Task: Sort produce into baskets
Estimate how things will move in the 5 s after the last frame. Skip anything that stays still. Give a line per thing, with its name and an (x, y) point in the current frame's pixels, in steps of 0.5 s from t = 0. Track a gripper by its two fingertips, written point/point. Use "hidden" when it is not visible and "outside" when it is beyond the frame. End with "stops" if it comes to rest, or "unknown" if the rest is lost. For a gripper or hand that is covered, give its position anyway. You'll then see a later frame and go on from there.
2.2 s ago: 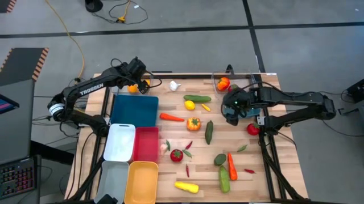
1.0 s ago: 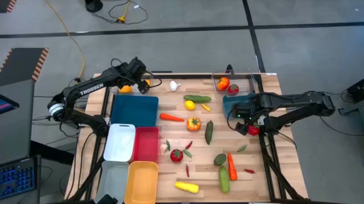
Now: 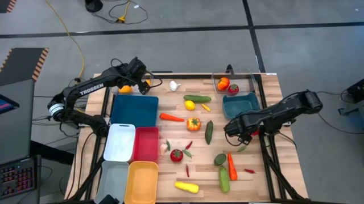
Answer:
red tomato: (253, 129) (253, 129) (253, 129) (253, 130) (253, 131) (246, 130) hidden hidden (233, 85) (234, 88) (234, 89)
red tomato: (233, 89) (233, 89) (233, 89) (233, 89) (233, 89) (233, 89) hidden hidden (229, 90) (222, 90) (222, 90)
robot's left gripper: (138, 75)/(145, 83) (138, 75)/(145, 83) (138, 75)/(145, 83) (138, 75)/(145, 83) (138, 75)/(145, 83) (138, 76)/(146, 83) (138, 76)/(146, 83) (138, 76)/(146, 83) (138, 76)/(146, 83) (154, 80)/(158, 89) (167, 104)/(167, 114)
robot's right gripper: (250, 134)/(257, 121) (251, 134)/(257, 122) (251, 135)/(256, 122) (252, 135)/(256, 123) (255, 136)/(257, 125) (247, 135)/(250, 125) (234, 108)/(241, 99) (227, 88)/(235, 79) (229, 87)/(239, 78) stops

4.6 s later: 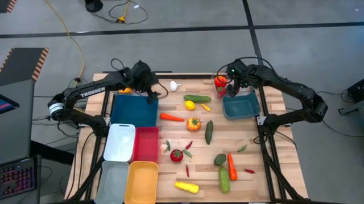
orange carrot: (171, 117) (171, 117) (171, 117) (171, 117) (171, 117) (171, 113) (161, 109) (152, 107) (138, 110) (136, 114) (135, 115)
robot's left gripper: (158, 84)/(161, 94) (168, 107)/(168, 117) (168, 112)/(167, 120) (167, 113)/(166, 121) (167, 115)/(167, 119) (168, 111)/(168, 115) (150, 108)/(150, 112) (147, 105)/(148, 109) (132, 108)/(133, 112) (127, 108)/(128, 114) (127, 107)/(128, 115)
robot's right gripper: (230, 87)/(240, 77) (230, 87)/(239, 78) (229, 87)/(239, 78) (229, 87)/(239, 78) (229, 87)/(239, 78) (229, 88)/(239, 78) (229, 88)/(239, 78) (226, 91)/(235, 82) (222, 97)/(230, 86) (214, 104)/(221, 92) (208, 113)/(212, 100)

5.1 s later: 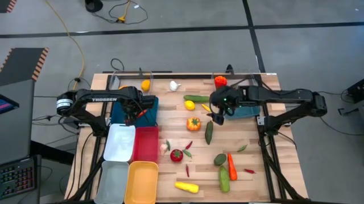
orange bell pepper: (193, 124) (193, 124) (193, 124) (193, 124) (194, 124) (205, 108) (216, 97) (225, 87) (232, 83) (233, 84) (236, 84)
robot's left gripper: (127, 107)/(128, 115) (129, 107)/(130, 115) (129, 107)/(131, 115) (130, 107)/(132, 115) (130, 108)/(132, 116) (131, 107)/(133, 116) (131, 107)/(133, 116) (131, 109)/(133, 117) (133, 108)/(135, 116) stops
robot's right gripper: (207, 115)/(210, 101) (200, 122)/(201, 107) (193, 127)/(194, 112) (192, 128)/(193, 115) (193, 130)/(194, 118) (201, 116)/(204, 104) (223, 85)/(232, 75) (230, 82)/(239, 73) (231, 89)/(238, 79) (232, 90)/(239, 79) (237, 90)/(245, 79)

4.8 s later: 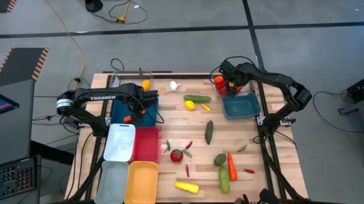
orange bell pepper: (234, 84) (238, 83) (241, 83) (243, 83) (243, 83) (244, 83) (244, 83) (243, 83) (239, 81) (234, 79) (234, 79)
robot's left gripper: (135, 107)/(137, 115) (136, 106)/(137, 115) (136, 106)/(137, 115) (136, 106)/(137, 115) (136, 106)/(138, 114) (136, 106)/(138, 114) (136, 106)/(138, 114) (136, 106)/(138, 114) (138, 103)/(140, 112) (132, 100)/(134, 108) (126, 98)/(128, 107)
robot's right gripper: (234, 89)/(242, 78) (237, 90)/(245, 79) (238, 91)/(245, 79) (242, 86)/(249, 74) (241, 86)/(248, 75) (241, 86)/(250, 75) (241, 86)/(250, 75) (240, 88)/(249, 78) (231, 86)/(241, 77) (228, 79)/(239, 72) (227, 82)/(237, 74)

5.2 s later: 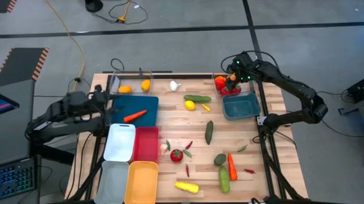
robot's left gripper: (121, 97)/(124, 106) (113, 95)/(116, 104) stops
robot's right gripper: (227, 82)/(237, 74) (227, 82)/(237, 74) (227, 82)/(237, 74) (227, 82)/(237, 74) (227, 86)/(236, 77) (229, 79)/(240, 72) (224, 82)/(235, 76) (225, 80)/(235, 74) (220, 82)/(230, 73) (208, 107)/(215, 96) (202, 126)/(206, 113)

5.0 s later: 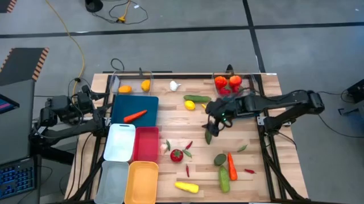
red tomato: (176, 155) (176, 155) (176, 155) (176, 155) (176, 155) (177, 153) (187, 126) (211, 94) (224, 83) (228, 85) (230, 86)
robot's left gripper: (111, 94)/(114, 103) (110, 93)/(114, 102) (116, 92)/(119, 100) (123, 94)/(125, 103) (124, 94)/(126, 103) (124, 94)/(126, 103) (124, 95)/(126, 104) (128, 96)/(130, 105) (146, 102)/(146, 110) (161, 109)/(161, 118) (169, 122)/(167, 131)
robot's right gripper: (202, 126)/(206, 113) (186, 147)/(187, 133) (179, 158)/(178, 143) (177, 161)/(176, 147) (178, 162)/(177, 147) (176, 160)/(175, 149) (186, 135)/(186, 122) (212, 88)/(219, 79) (222, 80)/(231, 73) stops

